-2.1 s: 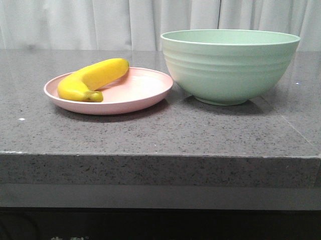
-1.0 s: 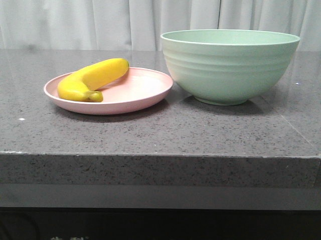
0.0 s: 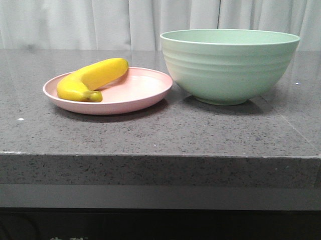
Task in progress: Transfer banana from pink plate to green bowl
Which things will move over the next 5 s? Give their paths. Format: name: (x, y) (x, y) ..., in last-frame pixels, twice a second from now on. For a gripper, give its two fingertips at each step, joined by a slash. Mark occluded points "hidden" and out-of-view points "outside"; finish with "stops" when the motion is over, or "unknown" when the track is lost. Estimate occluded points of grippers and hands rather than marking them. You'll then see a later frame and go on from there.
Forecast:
yellow banana: (92, 79) (92, 79) (92, 79) (93, 80) (93, 80) (94, 79) (94, 78) (91, 76) (97, 71) (104, 65) (65, 7)
robot's left gripper: outside outside (37, 46)/(73, 47) (51, 80)/(84, 83) (53, 78)/(86, 80) (56, 73)/(89, 76) (72, 73)/(104, 77) (74, 81)/(105, 85) (80, 81)/(100, 84) (80, 73)/(95, 75) outside

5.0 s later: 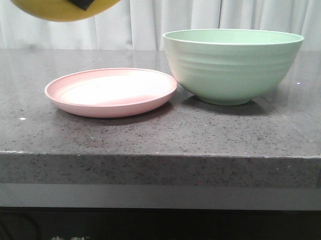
yellow banana: (65, 7) (74, 2) hidden (108, 5) hidden hidden (233, 35) (234, 43) (236, 46) stops
robot's right gripper: outside outside outside outside outside outside (234, 1)/(247, 4) (232, 4)/(247, 7) outside/(252, 3) outside outside

